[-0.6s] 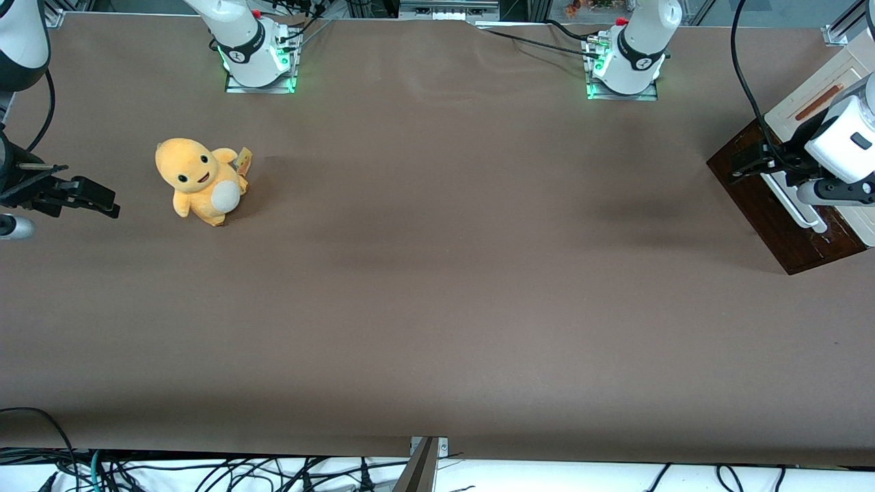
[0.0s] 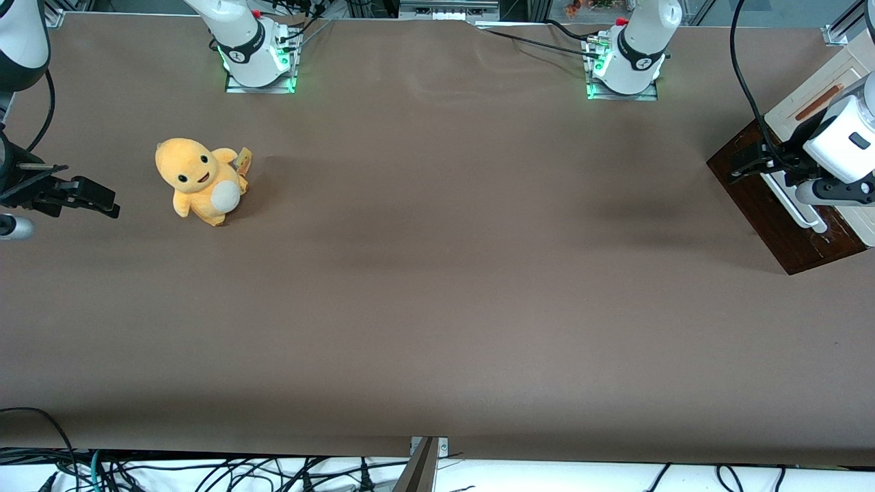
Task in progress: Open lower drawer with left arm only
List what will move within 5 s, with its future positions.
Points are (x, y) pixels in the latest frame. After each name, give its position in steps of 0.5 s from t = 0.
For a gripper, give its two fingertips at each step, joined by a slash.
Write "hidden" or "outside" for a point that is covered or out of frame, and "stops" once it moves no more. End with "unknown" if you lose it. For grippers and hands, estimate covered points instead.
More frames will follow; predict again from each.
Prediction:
gripper: (730, 178)/(784, 180) (730, 178)/(784, 180) (729, 177)/(783, 179) (728, 176)/(782, 178) (711, 182)/(762, 182) (699, 197)/(749, 188) (718, 206)/(766, 199) (736, 206)/(780, 202) (758, 202)/(800, 199) (781, 200)/(803, 199) (790, 200)/(796, 199)

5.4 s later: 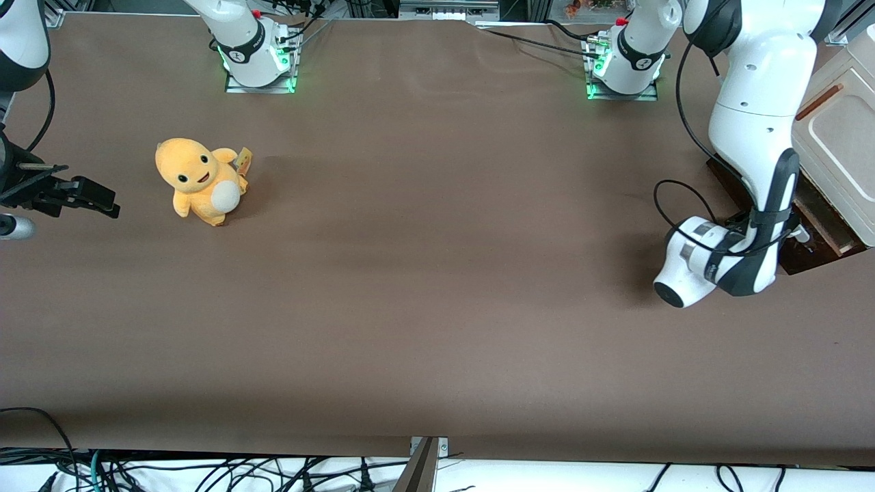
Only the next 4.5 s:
gripper: (779, 207)/(784, 207) (765, 215)/(771, 215) (761, 216)/(767, 216) (744, 220)/(773, 222) (717, 229)/(758, 228) (677, 242)/(722, 232) (698, 263)/(741, 245) (746, 257)/(794, 251) (752, 198)/(808, 206) (735, 189)/(788, 193)

